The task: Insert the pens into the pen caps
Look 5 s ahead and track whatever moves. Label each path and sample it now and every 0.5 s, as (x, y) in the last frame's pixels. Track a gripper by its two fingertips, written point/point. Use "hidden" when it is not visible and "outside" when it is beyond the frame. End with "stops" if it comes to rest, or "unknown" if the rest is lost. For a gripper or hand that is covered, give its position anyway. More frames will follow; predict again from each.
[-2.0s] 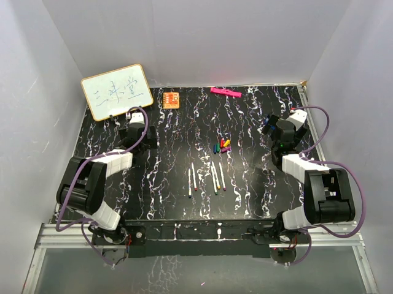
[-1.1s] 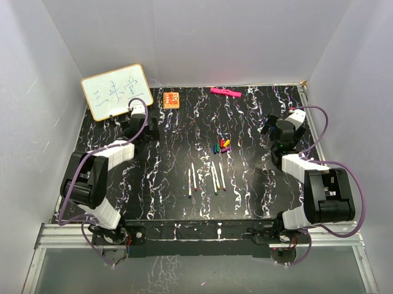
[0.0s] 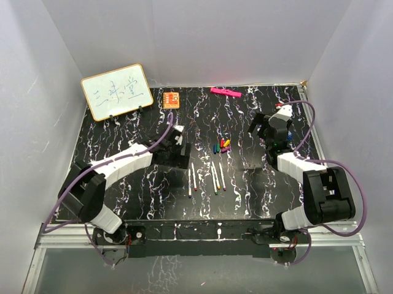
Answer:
white pen with blue tip: (190, 183) (190, 183) (190, 183) (190, 183) (190, 183) (187, 183) (189, 183) (188, 183) (186, 182) (181, 178) hidden
robot's left gripper: (169, 163)/(187, 166) (182, 176)/(187, 178) (182, 179)/(189, 181) (183, 181)/(191, 183) (184, 184)/(192, 186) (180, 187)/(188, 189) (180, 186)/(188, 189) (182, 186)/(186, 187) (182, 187)/(183, 187) (173, 179)/(174, 179) (171, 162)/(172, 163)
robot's right gripper: (253, 121)/(273, 126) (254, 118)/(274, 124) (253, 119)/(274, 124) (253, 119)/(273, 125) (253, 121)/(273, 126) (253, 121)/(273, 127) (253, 121)/(273, 127) (253, 121)/(273, 127) (252, 121)/(272, 126) (241, 127)/(256, 128) (224, 134)/(232, 133)

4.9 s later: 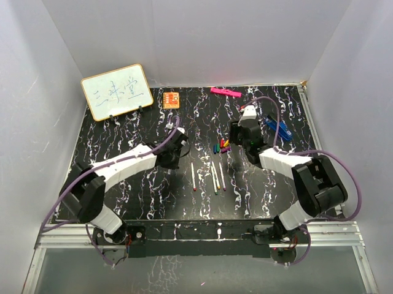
white pen with blue tip: hidden (175, 160) (174, 159) (174, 159) (176, 159) (176, 159) (178, 157) (181, 153) (193, 148) (204, 146) (206, 144)
blue pen cap: (214, 149) (214, 149) hidden hidden hidden hidden hidden hidden (208, 117) (205, 114) (205, 116)
robot's left gripper: (170, 165)/(171, 165) (172, 165)/(173, 166) (171, 162)/(172, 162) (171, 162)/(172, 162) (173, 164)/(174, 164) (173, 164)/(174, 164) (173, 163)/(174, 163) (176, 158)/(177, 159) (193, 154)/(194, 154) (205, 152)/(206, 152) (208, 149)/(209, 149)
robot's right gripper: (230, 132)/(237, 132) (212, 141)/(219, 139) (210, 146)/(216, 145) (210, 148)/(216, 146) (210, 147)/(216, 146) (212, 147)/(215, 146) (211, 145)/(213, 145) (202, 134)/(204, 134) (209, 113)/(210, 112) (206, 111)/(207, 110) (205, 112)/(206, 112)

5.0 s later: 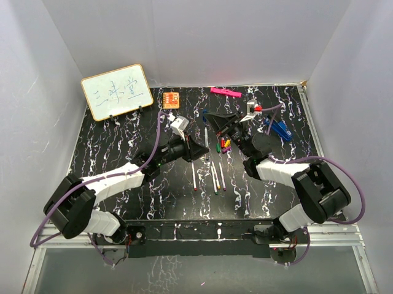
white pen with blue tip: (206, 144) (206, 143) (206, 142) (205, 141) (204, 140) (204, 139) (203, 138) (202, 136) (197, 132) (185, 134) (173, 131)
blue pen cap: (204, 116) (204, 116) (203, 118) (203, 119) (203, 122) (202, 123) (201, 122) (199, 121) (194, 117) (182, 120) (173, 119)
robot's left gripper: (208, 149)/(209, 149) (208, 149)/(208, 149) (207, 148)/(208, 148) (207, 147)/(207, 148) (206, 146)/(207, 146) (205, 142)/(206, 142) (204, 140)/(204, 140) (203, 140)/(204, 140) (199, 137)/(200, 137) (186, 140)/(187, 140) (172, 137)/(173, 137)
robot's right gripper: (205, 112)/(206, 112) (205, 113)/(206, 112) (204, 114)/(205, 114) (204, 116)/(205, 116) (203, 119)/(204, 119) (202, 121)/(203, 120) (201, 120)/(202, 120) (199, 121)/(200, 120) (196, 123)/(197, 122) (196, 118)/(209, 111) (222, 103)/(235, 103)

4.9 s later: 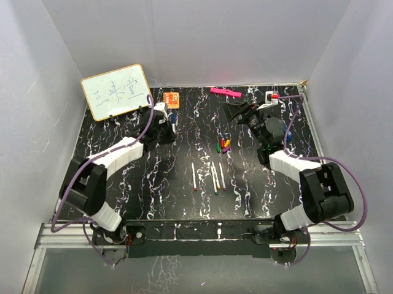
white pen with blue tip: (174, 130) (170, 134) (165, 138) (166, 138) hidden (166, 138) stops
blue pen cap: (173, 119) hidden hidden hidden (166, 127) stops
white pen with red tip: (194, 176) (194, 176) (194, 176) (194, 176) (194, 176) (194, 176) (194, 176) (193, 177) (189, 177) (185, 178) (184, 177)
robot's left gripper: (174, 136)/(175, 136) (166, 142)/(167, 142) (164, 142)/(167, 142) (161, 137)/(167, 136) (187, 155)/(193, 156) (189, 170)/(197, 172) (189, 176)/(197, 177) (188, 177)/(196, 179) (186, 179)/(192, 181) (178, 182)/(183, 184) (179, 183)/(180, 184)
robot's right gripper: (221, 102)/(234, 102) (222, 108)/(236, 108) (224, 108)/(239, 109) (224, 109)/(238, 112) (226, 112)/(242, 115) (228, 110)/(244, 114) (228, 112)/(244, 116) stops

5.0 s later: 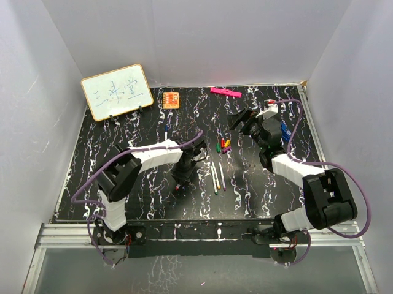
white pen with red tip: (184, 177) (182, 173) (183, 155) (184, 151) (187, 150) (187, 152) (188, 153) (188, 153) (189, 151) (197, 147) (205, 146)
red pen cap: (222, 143) (222, 143) (222, 143) (222, 143) (222, 143) hidden hidden hidden hidden hidden (214, 116)
robot's left gripper: (179, 183)/(180, 183) (178, 179)/(179, 179) (180, 162)/(181, 162) (183, 158)/(185, 158) (186, 159)/(187, 159) (187, 160)/(188, 160) (187, 159)/(188, 160) (187, 160)/(188, 160) (187, 159)/(188, 159) (197, 154)/(198, 154) (206, 153)/(207, 154)
robot's right gripper: (227, 115)/(242, 118) (233, 120)/(242, 122) (226, 129)/(232, 129) (220, 135)/(226, 135) (221, 139)/(227, 139) (220, 140)/(225, 140) (220, 141)/(225, 141) (221, 141)/(223, 141) (218, 130)/(219, 130) (218, 111)/(219, 111) (214, 112)/(215, 112)

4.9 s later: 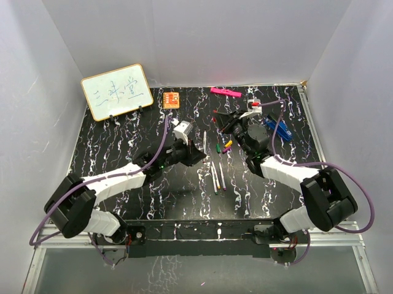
white pen with red tip: (204, 146) (206, 145) (207, 144) (209, 143) (209, 143) (208, 143) (208, 141) (208, 139) (206, 138) (203, 136) (200, 135)
red pen cap: (214, 116) (213, 117) (211, 118) (209, 119) (209, 119) (208, 120) (208, 122) (207, 123) (205, 121) (202, 120) (199, 119)
robot's left gripper: (205, 154)/(206, 155) (209, 152)/(210, 152) (209, 152)/(210, 152) (210, 152)/(210, 152) (209, 151)/(210, 152) (209, 151)/(210, 152) (208, 149)/(209, 149) (208, 146)/(209, 146) (206, 143)/(207, 144) (204, 140)/(204, 140) (201, 139)/(201, 139)
robot's right gripper: (215, 112)/(216, 112) (211, 110)/(212, 110) (210, 113)/(210, 113) (209, 115)/(210, 115) (209, 115)/(210, 115) (209, 116)/(210, 116) (208, 118)/(209, 118) (207, 121)/(208, 120) (204, 119)/(205, 119) (202, 117)/(203, 117) (198, 119)/(198, 118)

